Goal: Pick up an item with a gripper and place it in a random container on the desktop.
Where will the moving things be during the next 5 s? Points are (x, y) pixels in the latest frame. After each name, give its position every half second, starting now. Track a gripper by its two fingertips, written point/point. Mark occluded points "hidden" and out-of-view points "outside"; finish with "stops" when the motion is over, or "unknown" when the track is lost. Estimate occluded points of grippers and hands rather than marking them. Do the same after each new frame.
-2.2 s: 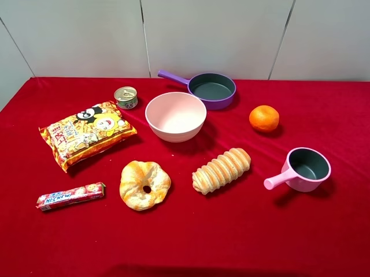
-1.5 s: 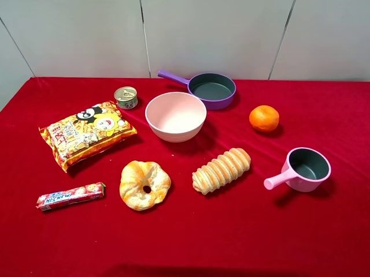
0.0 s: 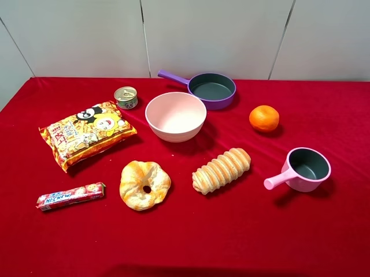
black robot gripper: outside outside outside outside outside outside (317, 100)/(311, 91) (298, 89)/(293, 81) (277, 87)/(274, 79) (257, 88)/(257, 78) (251, 101)/(253, 90)

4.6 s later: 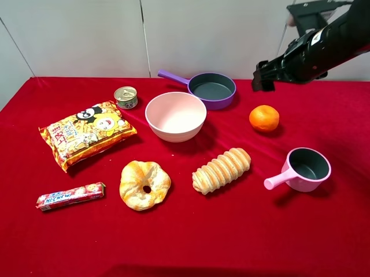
orange mandarin: (264, 119) (264, 119) (264, 119) (264, 119) (263, 119) (262, 119) (261, 119) (261, 119) (262, 119) (266, 111) (259, 104)
black robot gripper: (254, 91)/(255, 81) (251, 105)/(252, 93) (249, 117)/(251, 104) (248, 123)/(251, 110) (248, 126)/(251, 113) (248, 127)/(252, 114) (248, 127)/(253, 114) (248, 127)/(253, 114) (249, 127)/(253, 114) (253, 120)/(257, 106) (245, 114)/(249, 100)

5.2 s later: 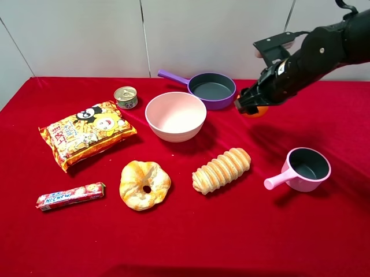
orange mandarin: (253, 103) (235, 101) (219, 93) (196, 93) (184, 103) (173, 112) (174, 115) (174, 117) (174, 122) stops
black robot gripper: (240, 113)/(243, 99) (223, 112)/(224, 98) (208, 107)/(208, 92) (185, 107)/(183, 92) (174, 116)/(173, 101) (164, 125)/(163, 110) (165, 128)/(164, 113) (165, 129)/(163, 114) (163, 129)/(160, 114) (163, 127)/(159, 112) (167, 115)/(162, 101)

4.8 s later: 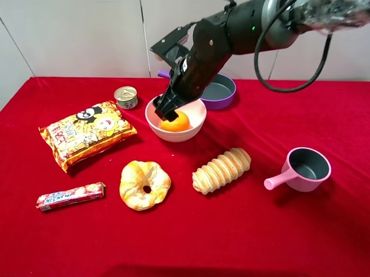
black robot gripper: (164, 120)/(159, 106) (172, 107)/(166, 93) (198, 113)/(190, 100) (245, 144)/(235, 131) (291, 175)/(279, 162) (340, 226)/(327, 211) (367, 265)/(354, 248) outside outside outside outside

